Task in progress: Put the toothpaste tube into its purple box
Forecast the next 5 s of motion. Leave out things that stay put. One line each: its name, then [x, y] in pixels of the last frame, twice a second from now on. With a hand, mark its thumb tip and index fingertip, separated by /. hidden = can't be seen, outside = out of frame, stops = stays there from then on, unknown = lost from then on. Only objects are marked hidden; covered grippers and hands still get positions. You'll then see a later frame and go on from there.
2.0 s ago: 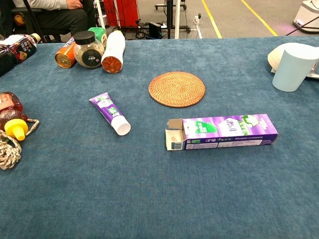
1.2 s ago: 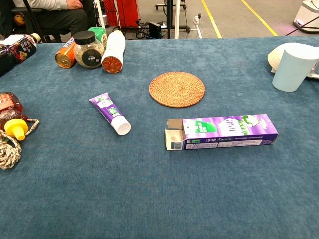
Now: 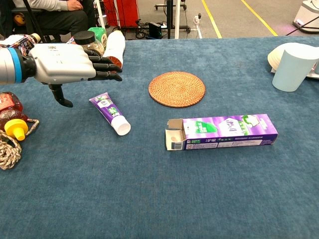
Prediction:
purple toothpaste tube with white cap: [111, 114] [111, 114] [111, 114] [111, 101] [87, 75] [45, 55] [40, 53] [38, 50] [38, 50] [63, 55] [98, 58]
purple toothpaste box: [222, 132] [222, 132] [222, 132] [222, 132] [222, 132] [222, 132] [222, 132] [221, 133] [222, 123] [219, 89] [217, 66]
left robot hand: [71, 105]/[121, 79] [90, 113]/[132, 88] [101, 114]/[128, 100] [101, 101]/[116, 89] [76, 76]/[87, 64] [33, 59]/[44, 45] [28, 59]/[39, 43] [26, 57]/[37, 42] [26, 57]/[37, 41] [51, 60]/[63, 44] [87, 62]/[97, 47]
right robot hand: outside outside outside outside outside [315, 134]/[298, 83] [285, 155]/[249, 104] [240, 153]/[220, 114] [244, 135]/[235, 108] [240, 104]/[235, 77] [239, 81]/[235, 53]

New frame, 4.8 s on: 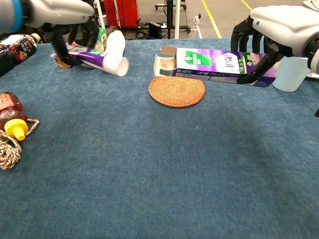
purple toothpaste tube with white cap: [91, 59] [113, 57] [125, 55] [132, 54] [140, 54] [149, 55] [156, 52] [160, 43] [164, 12] hidden hidden
purple toothpaste box: [216, 66] [217, 67] [217, 69] [217, 70] [215, 70] [208, 70] [204, 66] [206, 57] [214, 41] [225, 59] [237, 83]
left robot hand: [80, 62]/[90, 48] [101, 61]/[110, 47] [114, 60]/[122, 45] [122, 59]/[129, 43] [129, 61]/[136, 43] [137, 63]/[144, 45] [144, 61]/[150, 42] [147, 53]/[150, 34] outside outside outside
right robot hand: [239, 81]/[234, 53] [240, 82]/[235, 52] [240, 84]/[235, 54] [239, 85]/[236, 55] [237, 86]/[234, 56] [229, 87]/[228, 58] [223, 83]/[224, 53] [226, 76]/[229, 46] [233, 63]/[238, 34] [246, 78]/[246, 50] [258, 96]/[252, 70]

